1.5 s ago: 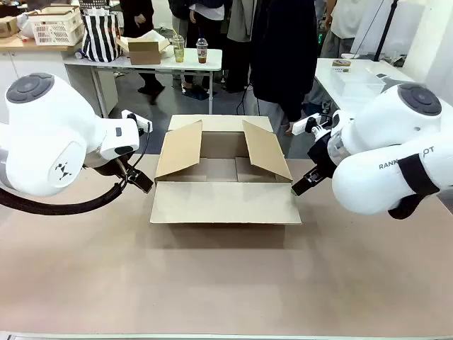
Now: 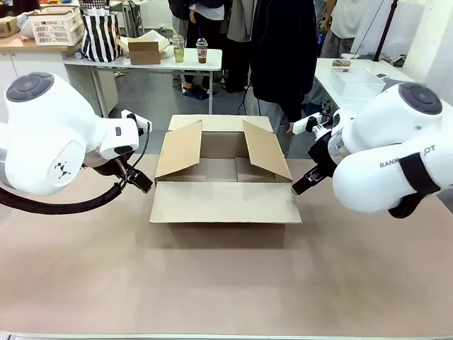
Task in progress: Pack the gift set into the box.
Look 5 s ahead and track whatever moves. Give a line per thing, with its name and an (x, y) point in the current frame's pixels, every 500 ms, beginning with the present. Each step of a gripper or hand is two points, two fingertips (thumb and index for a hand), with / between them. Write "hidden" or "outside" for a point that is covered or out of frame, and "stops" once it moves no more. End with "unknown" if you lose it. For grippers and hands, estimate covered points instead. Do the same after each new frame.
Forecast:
small white and black device: (377, 73) (377, 73) (377, 73) (377, 73) (377, 73) (377, 73) (377, 73) (375, 73) (365, 74) (355, 74) (352, 77)
hand on the left: (293, 132)/(287, 133) (294, 132)/(286, 133) (295, 132)/(286, 133) (295, 132)/(286, 133) (295, 133)/(286, 134) (293, 133)/(283, 133) (285, 132)/(277, 133) (277, 130)/(271, 133) (280, 131)/(273, 133) (283, 132)/(275, 134) (283, 132)/(274, 134)
hand on the right: outside outside outside outside outside (365, 49)/(374, 46) (374, 65)/(382, 67) (373, 74)/(381, 76) (360, 73)/(371, 76) (348, 73)/(362, 75) (345, 79)/(360, 77)
robot's left gripper: (147, 190)/(122, 175) (141, 165)/(114, 154) (135, 150)/(107, 139) (60, 45)/(63, 67) (40, 31)/(53, 62) (38, 32)/(49, 61) (42, 36)/(51, 65) (144, 62)/(117, 72) (155, 73)/(126, 77) (155, 73)/(126, 77) (169, 84)/(136, 83)
robot's right gripper: (317, 175)/(294, 191) (365, 149)/(336, 155) (382, 134)/(351, 139) (431, 116)/(424, 79) (437, 119)/(435, 75) (441, 119)/(438, 76) stops

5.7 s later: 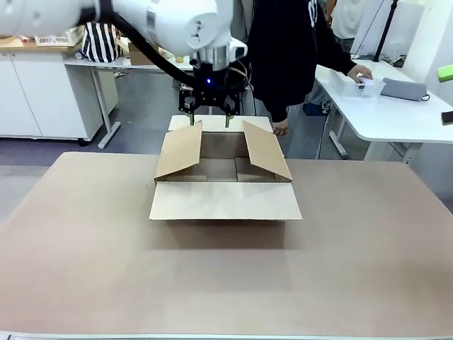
gray zippered pouch: (403, 89) (403, 89) (403, 89) (406, 78) (399, 67) (373, 68) (351, 69) (357, 59) (358, 75) (358, 80) (357, 81)
hand on the left: (285, 133)/(275, 134) (285, 133)/(275, 134) (285, 133)/(275, 134) (285, 134)/(275, 134) (287, 133)/(277, 134) (292, 132)/(282, 132) (295, 130)/(285, 131) (293, 130)/(283, 130) (287, 131)/(277, 132) (281, 131)/(274, 132) (277, 130)/(271, 132)
hand on the right: (359, 82)/(370, 79) (370, 79)/(380, 79) (381, 75)/(389, 78) (390, 66)/(399, 67) (385, 58)/(396, 56) (364, 58)/(372, 54) (345, 60)/(354, 52) (350, 50)/(360, 45) (354, 67)/(363, 64) (368, 75)/(376, 75) (382, 79)/(388, 81)
robot's left gripper: (227, 125)/(194, 122) (208, 147)/(177, 138) (203, 154)/(173, 145) (191, 146)/(161, 136) (174, 127)/(142, 118) (170, 123)/(137, 122) (152, 124)/(119, 127) (142, 125)/(113, 132) (139, 137)/(111, 147) stops
robot's right gripper: (441, 118)/(438, 75) (441, 118)/(438, 75) (441, 118)/(438, 75) (441, 118)/(438, 75) (441, 118)/(438, 75) (441, 118)/(438, 75) (441, 118)/(438, 75) (441, 118)/(438, 75) (441, 118)/(438, 75) (441, 118)/(438, 75) (383, 111)/(364, 80)

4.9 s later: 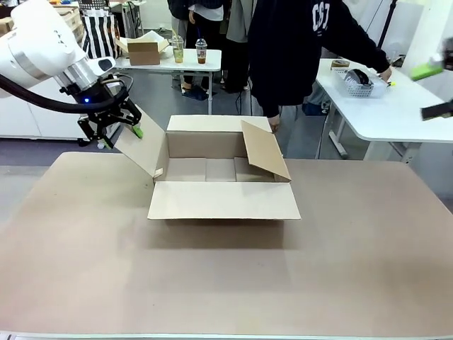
white plastic basket: (360, 83) (360, 83) hidden hidden hidden hidden (355, 83) hidden hidden (336, 88) (314, 84)
gray zippered pouch: (357, 81) hidden hidden hidden hidden hidden (359, 81) hidden hidden hidden (316, 78)
white rectangular case: (345, 84) hidden hidden hidden hidden hidden (342, 85) hidden hidden (331, 92) (318, 91)
hand on the left: (277, 130)/(271, 132) outside outside outside outside outside (266, 115)/(258, 117) outside outside outside (305, 81)/(304, 91)
hand on the right: (382, 79)/(388, 81) outside outside outside outside outside outside outside outside (327, 68)/(335, 69) (312, 67)/(322, 64)
robot's right gripper: (413, 114)/(400, 77) (295, 125)/(260, 120) (302, 132)/(266, 134) (275, 133)/(239, 134) (258, 150)/(228, 157) (273, 144)/(244, 154) (305, 127)/(272, 133) (335, 144)/(301, 142) (328, 159)/(301, 144) (333, 160)/(304, 149) (333, 160)/(304, 149)

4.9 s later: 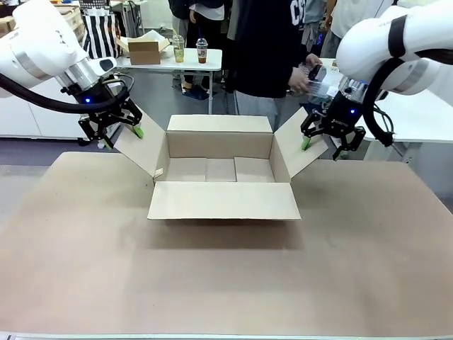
white plastic basket: (319, 84) (287, 86) (253, 89) (233, 95) (221, 137) (221, 162) (222, 168) stops
gray zippered pouch: (318, 78) (286, 81) (249, 85) (231, 89) (218, 131) (216, 162) (217, 170) stops
white rectangular case: (323, 90) (282, 92) (238, 95) (212, 100) (196, 147) (198, 176) (199, 182) stops
hand on the left: (309, 81)/(308, 91) (267, 78)/(266, 92) (218, 75)/(218, 92) (193, 78)/(185, 90) (176, 118)/(167, 127) (177, 147)/(167, 156) (179, 154)/(169, 163) (190, 93)/(189, 106) outside outside outside
hand on the right: (312, 67)/(321, 65) (296, 70)/(306, 72) (276, 74)/(286, 82) (270, 83)/(280, 91) (265, 121)/(276, 127) (264, 146)/(275, 156) (263, 153)/(274, 164) (264, 95)/(261, 104) outside outside outside

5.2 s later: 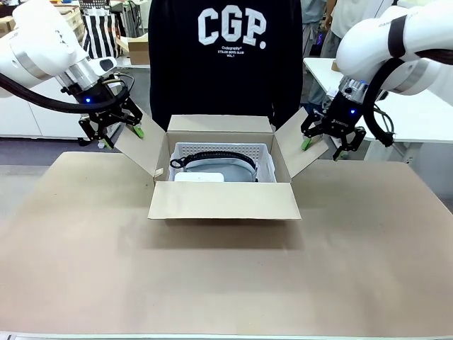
hand on the left: outside outside outside outside (151, 129)/(142, 140) (164, 135)/(159, 144) (173, 136)/(168, 145) (179, 134)/(173, 145) (211, 162)/(205, 177) (227, 173)/(224, 190) (226, 162)/(226, 176)
hand on the right: outside outside (284, 154)/(286, 159) (294, 140)/(303, 147) (293, 129)/(302, 138) (275, 136)/(279, 145) (270, 137)/(271, 147) (259, 134)/(259, 145) (233, 134)/(240, 147) (224, 132)/(231, 148) (223, 132)/(231, 148)
robot's left gripper: (141, 137)/(113, 148) (140, 127)/(112, 138) (114, 61)/(104, 86) (47, 60)/(67, 96) (62, 53)/(78, 87) stops
robot's right gripper: (333, 160)/(304, 149) (330, 151)/(301, 140) (360, 104)/(347, 66) (413, 119)/(418, 71) (415, 106)/(422, 56) stops

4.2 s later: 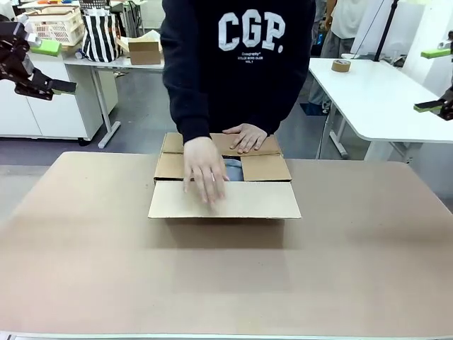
large brown cardboard box: (222, 173) (222, 172) (222, 172) (222, 172) (222, 172) (232, 185) (229, 188) (227, 196) (227, 200) stops
hand on the left: (228, 179)/(223, 199) (227, 169)/(225, 184) (226, 158)/(227, 170) (225, 150)/(227, 162) (225, 156)/(217, 180) (222, 157)/(185, 172) (212, 139)/(180, 151) (210, 140)/(181, 152) stops
hand on the right: (224, 132)/(231, 148) (223, 132)/(231, 148) (223, 132)/(231, 148) (224, 133)/(233, 147) (231, 137)/(242, 141) (256, 163)/(274, 168) (257, 148)/(272, 160) (258, 149)/(272, 164) (260, 152)/(273, 166) stops

